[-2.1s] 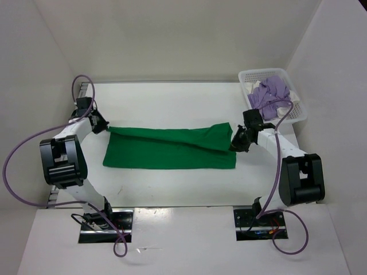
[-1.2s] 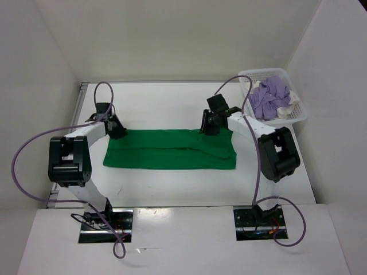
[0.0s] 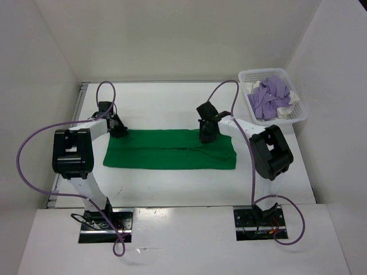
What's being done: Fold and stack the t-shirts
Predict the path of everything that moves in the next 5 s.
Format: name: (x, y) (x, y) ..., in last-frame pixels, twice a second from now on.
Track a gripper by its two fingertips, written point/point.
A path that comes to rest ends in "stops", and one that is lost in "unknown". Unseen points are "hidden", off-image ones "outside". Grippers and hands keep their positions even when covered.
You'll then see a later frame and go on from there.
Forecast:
robot's left gripper: (125, 134)/(127, 133) (125, 131)/(127, 130) (126, 131)/(128, 129) (126, 131)/(128, 130) (126, 131)/(128, 130) (126, 131)/(128, 130) (127, 126)/(129, 124) (136, 129)/(139, 128) (133, 128)/(135, 127) (120, 127)/(122, 125) (119, 124)/(121, 122)
robot's right gripper: (203, 142)/(203, 142) (194, 162)/(195, 162) (201, 142)/(209, 142) (201, 145)/(206, 145) (200, 146)/(200, 146) (194, 165)/(194, 165) (212, 140)/(212, 140) (225, 129)/(229, 132) (228, 130)/(228, 130) (237, 130)/(237, 130) (239, 126)/(241, 127)

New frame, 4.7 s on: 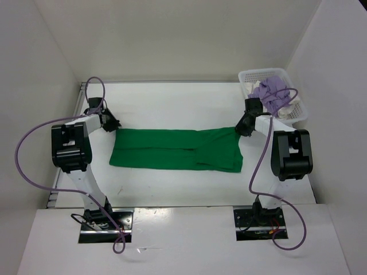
green t-shirt: (177, 150) (177, 150) (173, 145) (162, 132) (163, 130) (163, 130) (163, 130) (169, 141) (175, 147) stops
robot's left gripper: (118, 127)/(120, 125) (133, 124)/(136, 123) (132, 143)/(136, 138) (119, 129)/(125, 122) (123, 127)/(123, 127) (129, 118)/(129, 118) (130, 119)/(131, 118) (151, 109)/(160, 108) (171, 103)/(182, 102) (178, 102)/(187, 101) (189, 97)/(189, 97)
robot's right gripper: (238, 131)/(240, 133) (228, 127)/(228, 127) (210, 146)/(210, 146) (186, 103)/(186, 103) (176, 94)/(183, 97) (160, 155)/(164, 157) (153, 152)/(154, 152) (171, 165)/(171, 165) (189, 170)/(193, 171) (195, 163)/(198, 164) (200, 165)/(204, 167)

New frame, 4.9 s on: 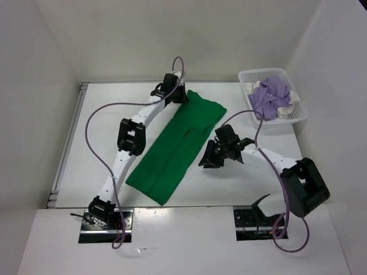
green t-shirt: (175, 147) (173, 138) (173, 134) (174, 134) (179, 135) stops
robot's left gripper: (188, 100)/(188, 100) (171, 85)/(172, 85) (142, 107)/(155, 102) (136, 139)/(146, 134) (141, 156)/(152, 151) (145, 174)/(155, 170) (145, 187)/(153, 183) (149, 185)/(157, 180) (148, 183)/(156, 178) (151, 176)/(159, 172) (150, 180)/(157, 176)
robot's right gripper: (199, 165)/(203, 167) (199, 165)/(206, 168) (180, 175)/(188, 177) (176, 172)/(176, 172) (193, 170)/(200, 173) (198, 183)/(206, 187) (194, 186)/(201, 189) (194, 185)/(198, 187) stops

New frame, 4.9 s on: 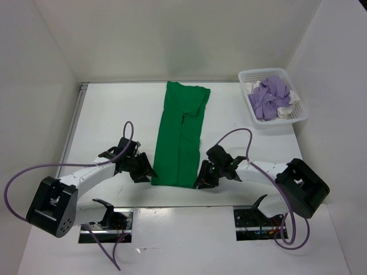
green t-shirt: (180, 135) (180, 135) (180, 139) (180, 135) (181, 127) (183, 124) stops
robot's left gripper: (150, 180)/(157, 176) (153, 181)/(155, 180) (154, 192)/(154, 192) (156, 156)/(156, 156) (160, 130)/(160, 130) (157, 126)/(161, 123) (164, 122)/(166, 120) (167, 148)/(172, 145) (160, 155)/(168, 150) (159, 157)/(166, 154) (163, 155)/(163, 155)
robot's right gripper: (194, 186)/(198, 187) (194, 185)/(196, 186) (197, 195)/(197, 195) (203, 167)/(203, 167) (206, 133)/(206, 133) (205, 128)/(205, 128) (206, 118)/(207, 118) (195, 137)/(195, 137) (199, 150)/(204, 152) (200, 153)/(207, 156) (202, 155)/(202, 155)

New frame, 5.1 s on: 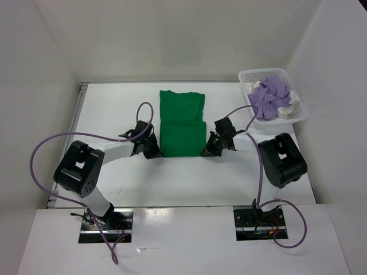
green t-shirt: (183, 124) (183, 129) (183, 131) (184, 127) (184, 128) (184, 128) (184, 127) (184, 126) (171, 113) (108, 101) (104, 104)
robot's left gripper: (162, 155)/(162, 155) (156, 162)/(156, 162) (162, 118)/(162, 118) (154, 113)/(163, 107) (174, 124)/(180, 121) (166, 143)/(175, 139) (152, 135)/(162, 130) (164, 125)/(169, 123) (155, 99)/(155, 98) (90, 97)/(90, 97) (81, 119)/(90, 106)
robot's right gripper: (202, 155)/(202, 155) (202, 168)/(202, 168) (202, 116)/(202, 116) (200, 109)/(204, 111) (196, 119)/(196, 119) (194, 137)/(194, 137) (194, 124)/(197, 125) (201, 130)/(205, 132) (203, 139)/(207, 141) stops

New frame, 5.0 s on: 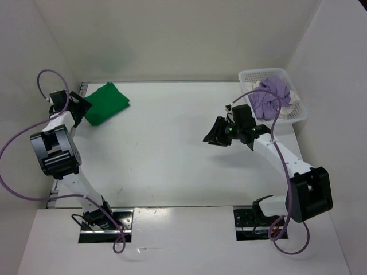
robot's left gripper: (81, 119)/(90, 106) (145, 148)/(158, 138) (160, 155)/(171, 145) (156, 142)/(159, 139) (154, 137)/(162, 132) (157, 142)/(166, 138) (156, 144)/(165, 139) (152, 143)/(162, 138) (149, 144)/(160, 140) (150, 144)/(160, 139) (144, 133)/(155, 126)
robot's right gripper: (204, 140)/(209, 142) (189, 149)/(192, 151) (181, 136)/(183, 137) (241, 93)/(242, 94) (267, 98)/(272, 104) (271, 99)/(272, 104) (270, 96)/(272, 100) (269, 95)/(271, 100) (267, 99)/(268, 102) (270, 99)/(270, 99) (275, 14)/(275, 14)

